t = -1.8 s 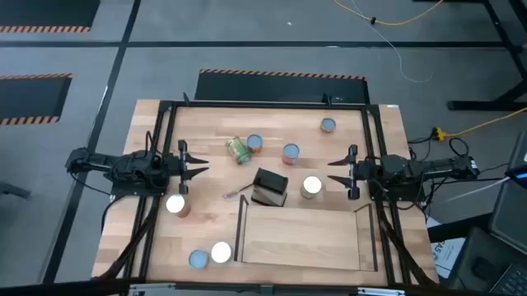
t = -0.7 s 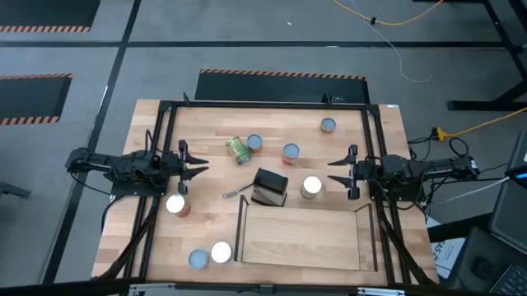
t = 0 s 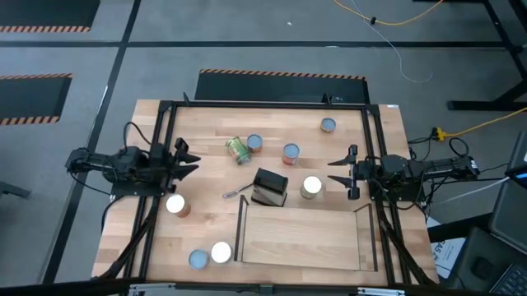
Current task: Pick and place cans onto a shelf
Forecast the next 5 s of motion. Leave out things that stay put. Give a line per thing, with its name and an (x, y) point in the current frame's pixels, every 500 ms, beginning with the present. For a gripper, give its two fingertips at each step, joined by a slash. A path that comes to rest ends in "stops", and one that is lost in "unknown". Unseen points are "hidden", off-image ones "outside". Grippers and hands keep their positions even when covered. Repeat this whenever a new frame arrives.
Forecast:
robot's left gripper: (200, 159)/(198, 166) (201, 156)/(199, 163) (222, 171)/(221, 177) (207, 230)/(209, 233) (198, 268)/(202, 270) (201, 266)/(205, 270) (203, 262)/(206, 266) (196, 265)/(199, 269) (200, 265)/(203, 269) (202, 274)/(205, 279) (198, 265)/(203, 270)

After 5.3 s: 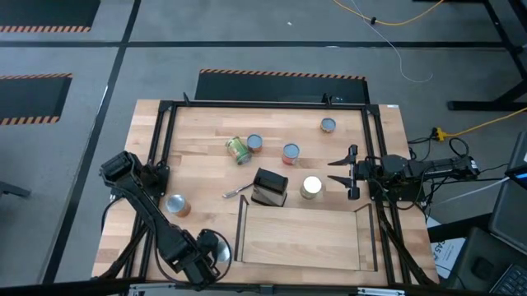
short can with blue lid: hidden hidden hidden hidden hidden hidden hidden hidden (263, 234) (277, 221) hidden
robot's left gripper: (201, 259)/(205, 265) (201, 262)/(205, 268) (200, 264)/(204, 269) (200, 263)/(203, 267) (201, 265)/(201, 265) (200, 268)/(200, 268) (199, 275)/(199, 275) (226, 259)/(226, 259) (256, 236)/(256, 236) (270, 225)/(270, 225) (263, 223)/(262, 223)

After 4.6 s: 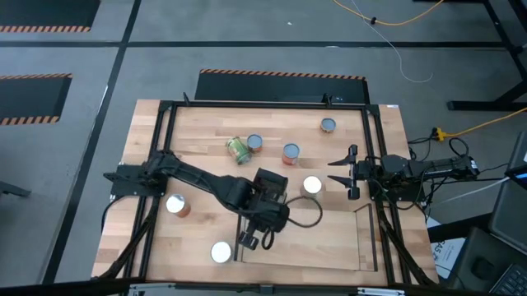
robot's left gripper: (268, 226)/(268, 226) (262, 223)/(262, 223) (266, 222)/(266, 223) (262, 227)/(262, 228) (263, 223)/(262, 224) (265, 222)/(263, 226) (269, 215)/(267, 218) (247, 179)/(246, 184) (232, 188)/(232, 192) (231, 189)/(231, 193) (237, 187)/(237, 191)
robot's right gripper: (328, 176)/(328, 165) (328, 176)/(328, 165) (328, 176)/(328, 165) (328, 176)/(328, 165) (328, 176)/(328, 165) (328, 176)/(328, 165) (329, 173)/(329, 162) (340, 163)/(339, 151) (338, 153)/(339, 142) (328, 141)/(332, 132) (327, 124)/(334, 119)

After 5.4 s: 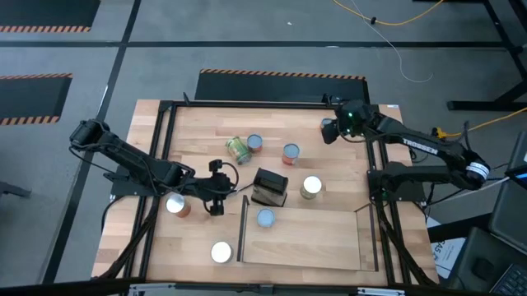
small can with blue-grey lid: (328, 126) (328, 126) (328, 126) (328, 126) (328, 126) hidden hidden (313, 164) (298, 205) (277, 242) (268, 249)
robot's right gripper: (324, 126)/(332, 122) (321, 129)/(328, 125) (321, 131)/(328, 126) (321, 133)/(328, 129) (323, 132)/(326, 130) (325, 133)/(325, 133) (321, 135)/(321, 134) (311, 162)/(311, 162) (301, 216)/(300, 215) (277, 254)/(277, 254) (270, 258)/(269, 257)

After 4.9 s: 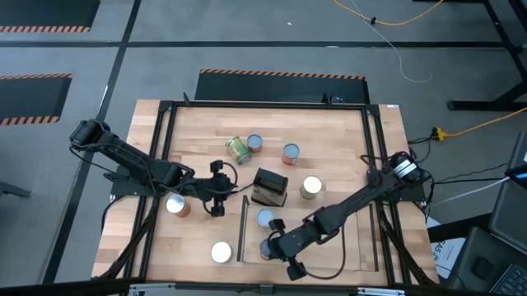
robot's left gripper: (239, 188)/(239, 192) (238, 189)/(238, 193) (238, 189)/(238, 193) (238, 189)/(238, 193) (238, 189)/(238, 193) (239, 189)/(239, 193) (239, 189)/(239, 193) (239, 189)/(239, 193) (239, 186)/(239, 189) (233, 176)/(233, 180) (231, 175)/(231, 179)
robot's right gripper: (270, 258)/(269, 258) (269, 258)/(269, 256) (270, 258)/(269, 256) (271, 260)/(270, 257) (289, 256)/(287, 253) (291, 227)/(290, 225) (288, 205)/(286, 197) (304, 181)/(302, 171) (303, 158)/(302, 148) (300, 156)/(298, 147) (296, 159)/(295, 150)

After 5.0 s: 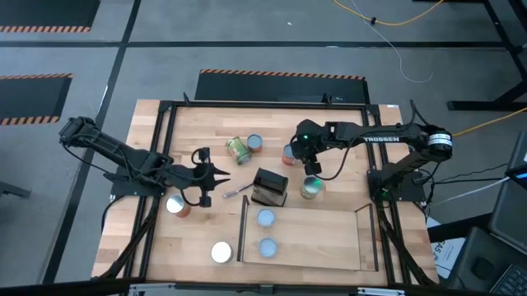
can with red label: (291, 154) (291, 154) (294, 149) (306, 143) hidden hidden hidden hidden (312, 145) stops
robot's right gripper: (296, 159)/(295, 150) (297, 159)/(296, 154) (294, 150)/(294, 149) (307, 144)/(307, 144) (310, 146)/(310, 146) (307, 146)/(308, 146) (304, 147)/(310, 145) (309, 143)/(313, 139) (320, 146)/(321, 140) stops

